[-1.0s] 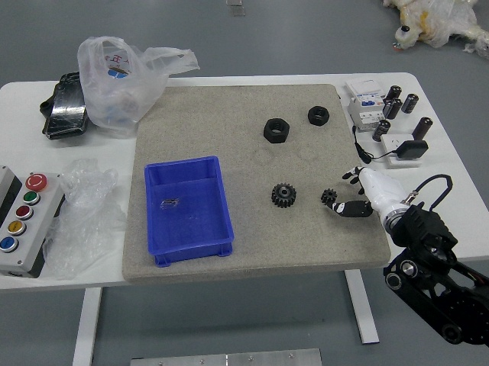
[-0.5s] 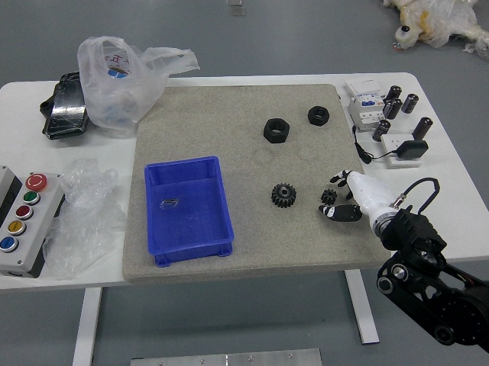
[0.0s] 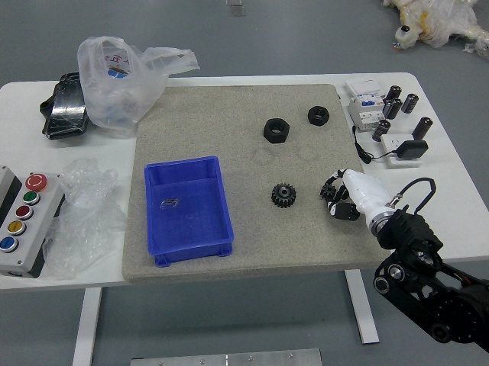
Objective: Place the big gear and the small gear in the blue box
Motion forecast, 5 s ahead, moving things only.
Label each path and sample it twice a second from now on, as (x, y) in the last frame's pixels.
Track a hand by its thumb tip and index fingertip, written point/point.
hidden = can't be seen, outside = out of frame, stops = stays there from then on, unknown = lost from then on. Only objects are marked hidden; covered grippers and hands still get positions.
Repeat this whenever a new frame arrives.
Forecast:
small black gear: (328, 193) (272, 159) (215, 165) (188, 178) (192, 219) (196, 242) stops
big black gear: (283, 195) (283, 195) hidden hidden (283, 195) (283, 195) (283, 195) (283, 195) (283, 193) (237, 159) (193, 162)
white and black robot hand: (329, 203)/(326, 185) (274, 167)/(268, 150) (218, 174)/(209, 157) (192, 183)/(180, 161) (200, 177)/(194, 141) (257, 172)/(263, 132) (279, 195)/(290, 156) (274, 210)/(280, 174) (277, 205)/(277, 179) (233, 173)/(228, 146) (193, 175)/(181, 149)

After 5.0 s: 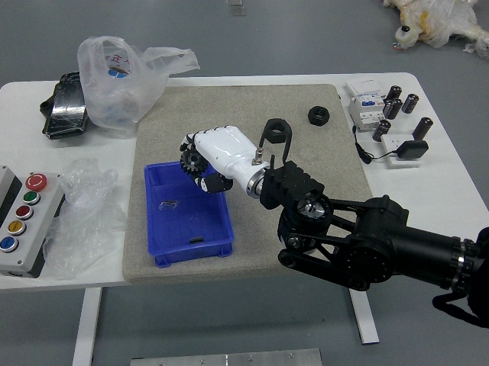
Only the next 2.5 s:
big black gear: (193, 162) (157, 188) stops
white and black robot hand: (193, 175)/(181, 149) (182, 187)/(166, 140) (222, 145)/(226, 98) (293, 124)/(306, 95) (357, 98)/(341, 92) (384, 89)/(340, 93)

